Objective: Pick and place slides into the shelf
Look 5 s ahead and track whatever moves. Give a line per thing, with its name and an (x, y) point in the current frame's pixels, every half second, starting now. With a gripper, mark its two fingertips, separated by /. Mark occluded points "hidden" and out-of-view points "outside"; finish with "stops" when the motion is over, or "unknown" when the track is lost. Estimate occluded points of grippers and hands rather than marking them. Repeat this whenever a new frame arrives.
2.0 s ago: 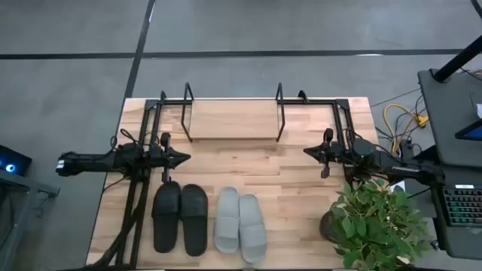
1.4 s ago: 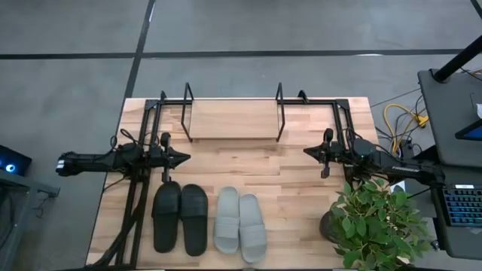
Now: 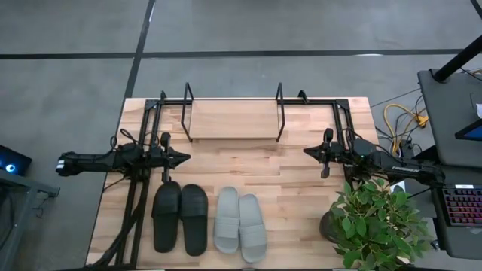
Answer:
robot's left gripper: (192, 158)/(192, 158) (192, 158)/(192, 158) (192, 158)/(192, 158) (192, 158)/(192, 158) (192, 158)/(192, 158) (192, 158)/(192, 158) (192, 158)/(192, 158) (192, 158)/(192, 158) (192, 158)/(192, 158) (180, 146)/(180, 146) (192, 144)/(192, 144)
robot's right gripper: (303, 151)/(303, 150) (303, 151)/(303, 151) (303, 151)/(303, 150) (303, 151)/(303, 150) (303, 151)/(303, 151) (303, 151)/(303, 151) (303, 151)/(303, 150) (303, 150)/(303, 150) (303, 150)/(303, 150) (322, 135)/(322, 135) (302, 134)/(302, 134)

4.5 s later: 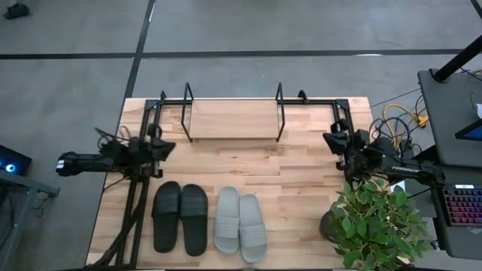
robot's left gripper: (180, 146)/(180, 146) (192, 144)/(192, 144) (199, 142)/(199, 142) (202, 147)/(202, 153) (204, 149)/(203, 160) (204, 149)/(203, 159) (205, 149)/(204, 159) (206, 151)/(205, 161) (200, 143)/(200, 153) (208, 155)/(206, 165) (210, 161)/(209, 170)
robot's right gripper: (322, 135)/(322, 135) (302, 134)/(302, 134) (272, 136)/(272, 136) (267, 137)/(267, 137) (267, 159)/(267, 158) (262, 170)/(259, 163) (243, 172)/(240, 165) (236, 181)/(234, 175) (240, 194)/(237, 187) (240, 182)/(238, 176) (241, 179)/(240, 174)

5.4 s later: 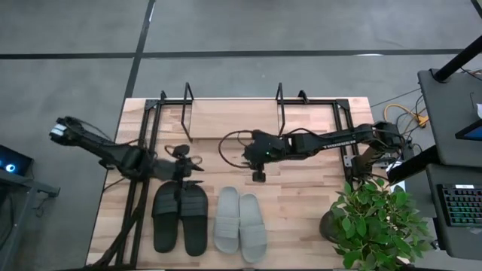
robot's left gripper: (203, 171)/(203, 181) (202, 184)/(202, 194) (188, 188)/(189, 197) (169, 197)/(171, 206) (166, 209)/(168, 217) (167, 211)/(169, 219) (162, 208)/(165, 216) (161, 204)/(164, 211) (161, 202)/(164, 209) (163, 205)/(163, 205) (161, 202)/(161, 202)
robot's right gripper: (242, 161)/(242, 155) (245, 150)/(246, 144) (245, 146)/(247, 141) stops

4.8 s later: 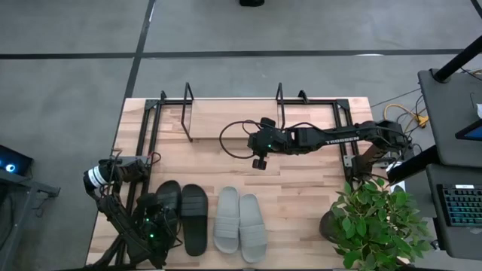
black slide sandal: (166, 216) (166, 215) (166, 215) (166, 214) (169, 212) (180, 203) (194, 187) (203, 170) (211, 154) (211, 150) (211, 147)
robot's left gripper: (162, 204)/(162, 204) (160, 200)/(160, 200) (162, 200)/(162, 200) (162, 199)/(162, 199) (166, 196)/(166, 196) (179, 187)/(179, 187) (193, 171)/(193, 171) (201, 154)/(201, 154) (206, 140)/(206, 140) (206, 133)/(206, 133) (206, 136)/(206, 136)
robot's right gripper: (247, 145)/(248, 141) (247, 145)/(248, 141) (247, 145)/(248, 142) (248, 145)/(248, 142) (247, 145)/(248, 141) (247, 145)/(248, 141) (252, 132)/(253, 129) (255, 131)/(257, 128) stops

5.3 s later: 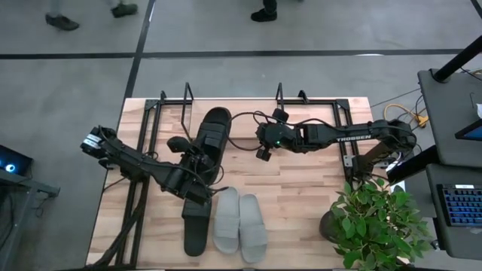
black slide sandal: (211, 145) (208, 136) (205, 127) (202, 120) (198, 114) (196, 111) (200, 114) (209, 113) stops
robot's left gripper: (206, 134)/(206, 134) (205, 129)/(205, 129) (202, 119)/(202, 119) (196, 107)/(196, 107) (192, 100)/(192, 100) (192, 101)/(192, 101) (197, 102)/(197, 102) (205, 98)/(205, 98) (205, 97)/(205, 97) (206, 99)/(206, 99) (206, 101)/(206, 101)
robot's right gripper: (256, 132)/(257, 129) (256, 133)/(258, 130) (255, 132)/(257, 129) (248, 127)/(249, 124) (246, 125)/(247, 121) stops

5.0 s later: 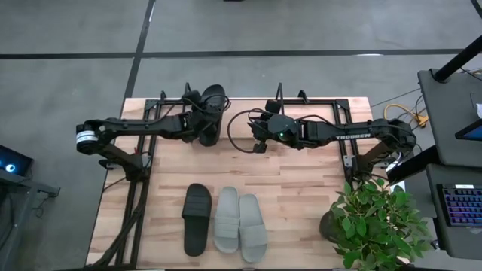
black slide sandal: (211, 115) (210, 114) (209, 112) (207, 113) (207, 115) (205, 116) (203, 117) (202, 116) stops

